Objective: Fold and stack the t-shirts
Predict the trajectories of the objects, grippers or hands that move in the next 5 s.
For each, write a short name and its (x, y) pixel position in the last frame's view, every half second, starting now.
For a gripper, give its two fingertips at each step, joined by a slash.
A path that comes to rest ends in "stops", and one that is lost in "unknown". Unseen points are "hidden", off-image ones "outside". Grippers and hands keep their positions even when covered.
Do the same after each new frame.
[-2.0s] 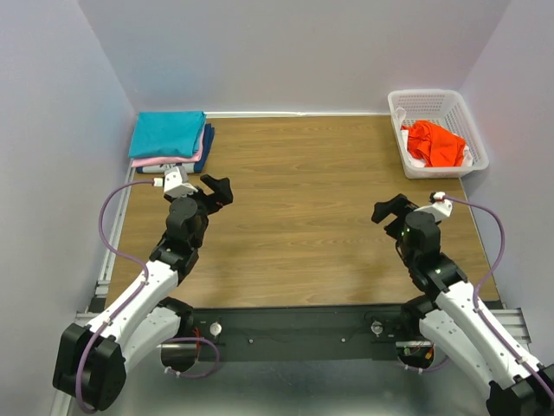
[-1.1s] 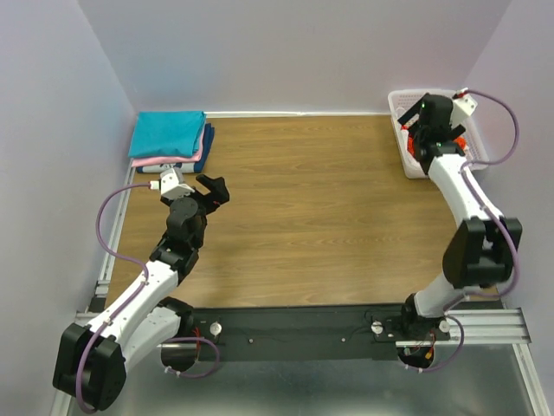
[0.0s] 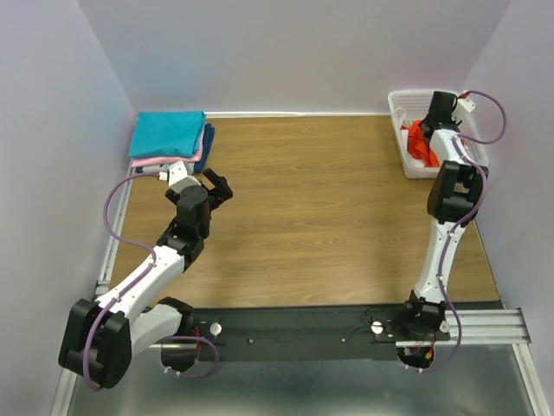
orange t-shirt: (435, 144) (431, 140) (427, 114) (338, 118) (303, 187) (302, 211) stops
robot's left gripper: (199, 190)/(223, 178) (199, 191)/(223, 179) (199, 189)/(223, 177) (196, 185)/(219, 172) (200, 203)/(222, 187) (228, 238)/(250, 229) (255, 250)/(268, 247) (261, 242)/(272, 239) (264, 241)/(270, 240) (260, 232)/(260, 232) (246, 224)/(246, 224)
robot's right gripper: (426, 127)/(434, 135) (438, 122)/(438, 122) (457, 59)/(457, 60) (346, 57)/(346, 57) (336, 156)/(354, 157) (362, 178)/(388, 190) (367, 192)/(393, 205) (368, 194)/(394, 207) (369, 195)/(395, 209) (369, 203)/(395, 217) (339, 224)/(364, 232)

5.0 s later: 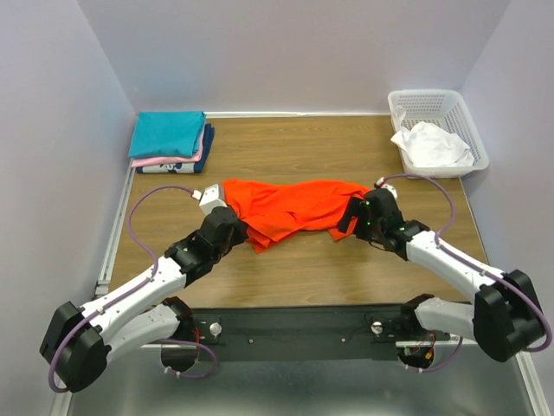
orange t-shirt: (299, 209) (300, 209) (283, 215) (282, 215) (282, 210) (283, 178) (268, 165) (286, 130) (287, 78) (287, 176) (285, 194)
robot's left gripper: (246, 224)/(246, 224) (237, 224)/(237, 224) (208, 219)/(208, 219) (206, 221)/(206, 221) (202, 215)/(202, 215) (149, 140)/(149, 140) (120, 75)/(120, 75) (177, 4)/(177, 4) (164, 45)/(164, 45) (193, 227)/(210, 215) (199, 213)/(219, 197)
robot's right gripper: (339, 224)/(364, 232) (334, 237)/(359, 241) (365, 220)/(388, 232) (365, 228)/(383, 238) (368, 223)/(368, 223) (401, 131)/(401, 131) (424, 102)/(424, 102) (399, 82)/(399, 82) (397, 80)/(397, 80) (368, 205)/(390, 212) (364, 200)/(389, 210)

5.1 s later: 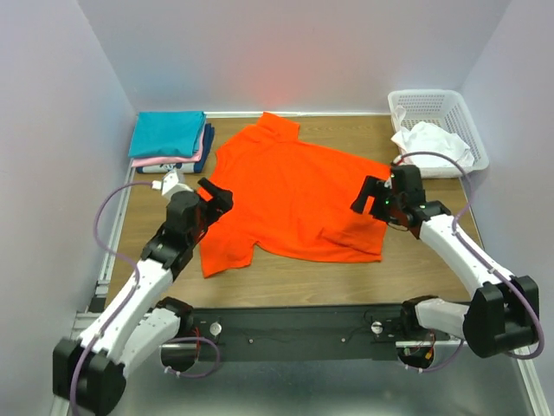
orange t-shirt: (284, 198) (286, 196) (292, 189) stops
robot's left gripper: (209, 206)/(230, 192) (228, 181)/(251, 171) (227, 180)/(249, 171) (223, 174)/(246, 165) (225, 237)/(249, 226) (232, 269)/(251, 257) (241, 283)/(254, 274) (243, 275)/(251, 270) (238, 266)/(238, 266) (242, 253)/(242, 253) (244, 245)/(244, 245)
robot's right gripper: (352, 207)/(378, 215) (345, 198)/(369, 206) (346, 169)/(370, 176) (347, 164)/(372, 170) (369, 178)/(394, 192) (369, 183)/(393, 197) (369, 183)/(394, 198) (369, 185)/(393, 199) (372, 198)/(396, 213) (380, 226)/(401, 243) (386, 230)/(397, 239)

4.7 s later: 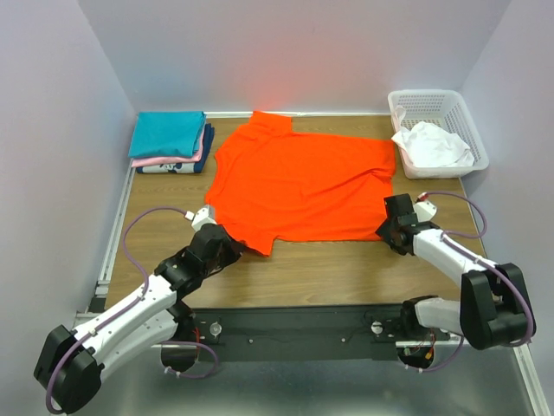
orange t-shirt: (293, 185) (293, 186) (294, 188) (297, 189) (301, 183) (300, 178) (299, 175) stops
robot's left gripper: (244, 246)/(244, 246) (244, 243)/(244, 243) (238, 251)/(238, 251) (240, 245)/(240, 245) (245, 209)/(245, 209) (242, 190)/(242, 190) (237, 183)/(237, 183) (238, 182)/(238, 182) (233, 171)/(250, 167) (221, 188)/(245, 181) (197, 215)/(220, 201)
robot's right gripper: (383, 233)/(397, 244) (392, 234)/(393, 235) (395, 241)/(395, 241) (392, 247)/(392, 247) (390, 225)/(390, 225) (389, 204)/(389, 204) (390, 196)/(390, 196) (390, 195)/(390, 195) (382, 183)/(399, 194) (339, 184)/(365, 187) (245, 200)/(262, 183)

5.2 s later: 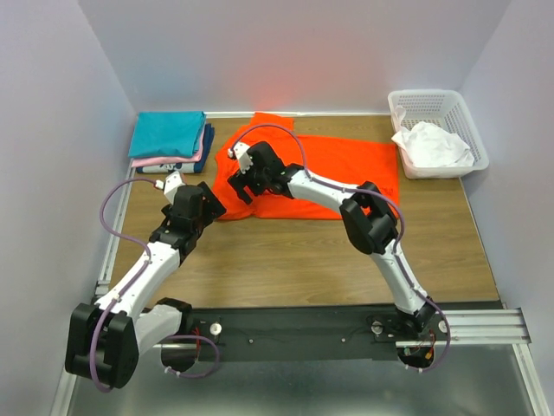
orange t-shirt: (299, 173) (299, 173) (299, 173) (299, 173) (299, 173) (299, 173) (299, 174) (295, 181) (291, 201) (293, 206) (293, 206)
robot's left gripper: (196, 217)/(219, 202) (196, 217)/(219, 203) (196, 218)/(219, 204) (197, 220)/(220, 206) (203, 215)/(225, 201) (221, 196)/(243, 184) (229, 201)/(251, 191) (218, 215)/(241, 204) (207, 239)/(230, 225) (220, 226)/(243, 214) (256, 222)/(280, 215)
robot's right gripper: (239, 197)/(255, 179) (250, 184)/(251, 183) (255, 179)/(255, 179) (265, 179)/(265, 179) (265, 180)/(274, 175) (280, 162)/(308, 158) (349, 191)/(374, 199) (351, 201)/(375, 211) (356, 227)/(379, 240) (356, 222)/(380, 235) (361, 219)/(385, 233)

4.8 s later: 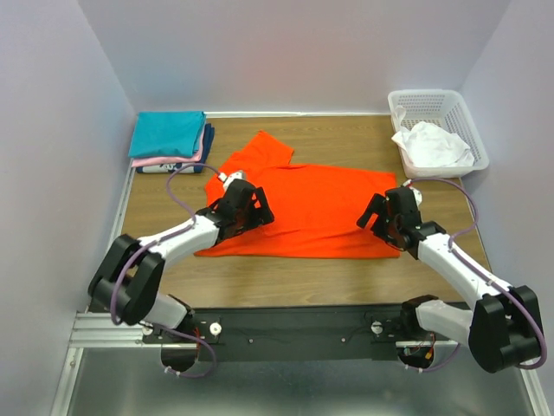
orange t-shirt: (293, 206) (293, 206) (293, 206) (293, 206) (289, 211) (285, 219) stops
robot's left gripper: (248, 223)/(272, 216) (265, 216)/(289, 210) (269, 214)/(293, 209) (260, 203)/(284, 198) (243, 220)/(267, 212) (233, 228)/(257, 217) (223, 142)/(247, 132) (231, 145)/(254, 141) (240, 149)/(245, 149) (243, 150)/(243, 150) (240, 152)/(240, 152)
robot's right gripper: (359, 221)/(383, 235) (362, 219)/(386, 232) (363, 218)/(387, 232) (354, 211)/(378, 222) (341, 232)/(366, 241) (342, 232)/(367, 240) (350, 199)/(376, 209) (353, 207)/(379, 216) (353, 209)/(379, 219) (356, 197)/(383, 208) (356, 163)/(379, 173)

